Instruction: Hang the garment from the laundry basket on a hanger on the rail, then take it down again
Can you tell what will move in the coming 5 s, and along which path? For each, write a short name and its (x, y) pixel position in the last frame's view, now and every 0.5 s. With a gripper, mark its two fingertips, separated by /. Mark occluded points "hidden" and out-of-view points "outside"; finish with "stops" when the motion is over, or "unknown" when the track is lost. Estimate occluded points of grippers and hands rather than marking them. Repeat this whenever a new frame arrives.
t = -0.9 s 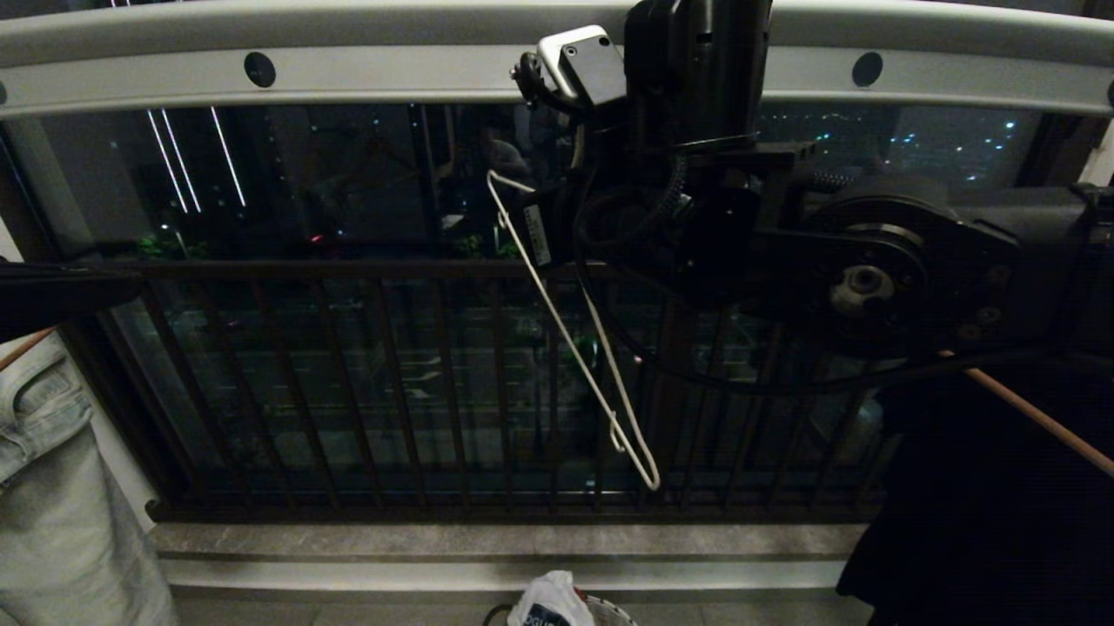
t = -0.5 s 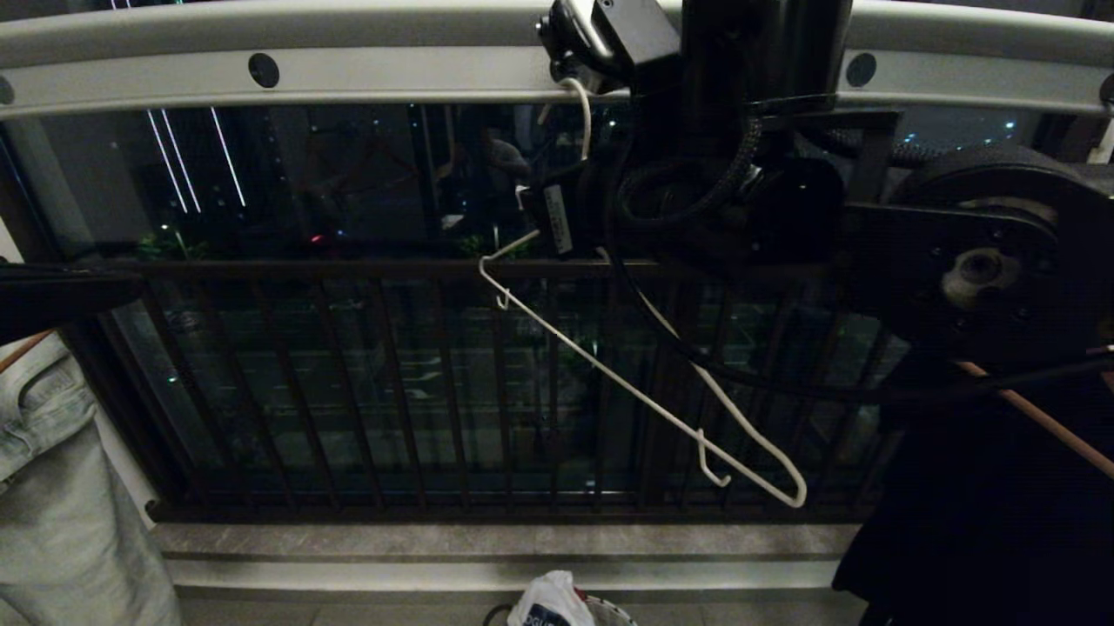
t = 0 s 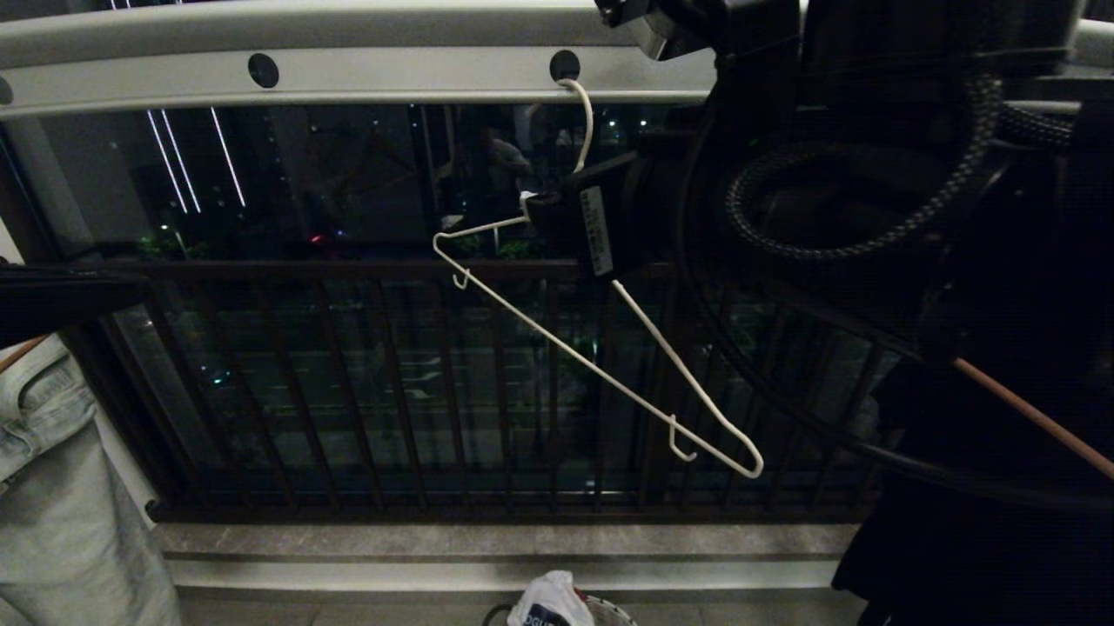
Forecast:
white wire hanger: (594, 296) (601, 291) (598, 285) (601, 284) (606, 290) (605, 298) (603, 307) (607, 319) (599, 326) (586, 332) (578, 324)
robot's left gripper: (150, 277)/(154, 279) (177, 321)/(181, 323) (154, 384)/(158, 387) outside outside outside outside outside outside stops
robot's right gripper: (531, 210)/(645, 166) (636, 232)/(707, 195) (877, 229)/(879, 228) outside outside outside outside outside outside stops

